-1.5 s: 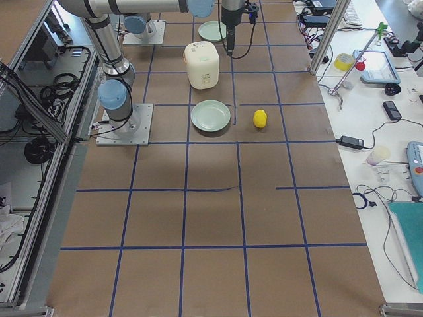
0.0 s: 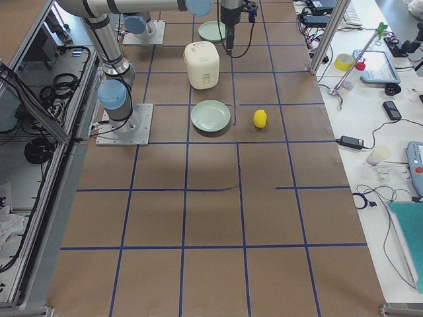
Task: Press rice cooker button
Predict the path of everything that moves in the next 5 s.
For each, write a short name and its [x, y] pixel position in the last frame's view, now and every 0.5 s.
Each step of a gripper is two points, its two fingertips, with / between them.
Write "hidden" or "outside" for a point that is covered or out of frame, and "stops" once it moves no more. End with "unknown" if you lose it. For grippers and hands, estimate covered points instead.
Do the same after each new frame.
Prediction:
cream rice cooker lid: [201, 52] [201, 52] [201, 52] [201, 52] [201, 52] [201, 52] [201, 52] [201, 52] [200, 51] [200, 48] [197, 30]
black robot gripper: [229, 55]/[229, 54] [223, 52]/[223, 52] [218, 50]/[218, 49] [212, 48]/[212, 47] [206, 53]/[206, 52] [204, 56]/[204, 55] [204, 58]/[204, 57] [206, 57]/[206, 56] [208, 55]/[208, 54] [212, 50]/[212, 50] [221, 37]/[221, 36]

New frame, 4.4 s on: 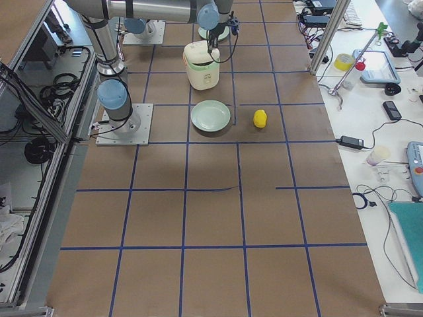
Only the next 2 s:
cream rice cooker lid: [200, 51] [197, 32] stops
black robot gripper: [210, 53]/[210, 52] [219, 38]/[219, 37] [226, 43]/[226, 43] [232, 51]/[232, 51] [235, 56]/[235, 55]

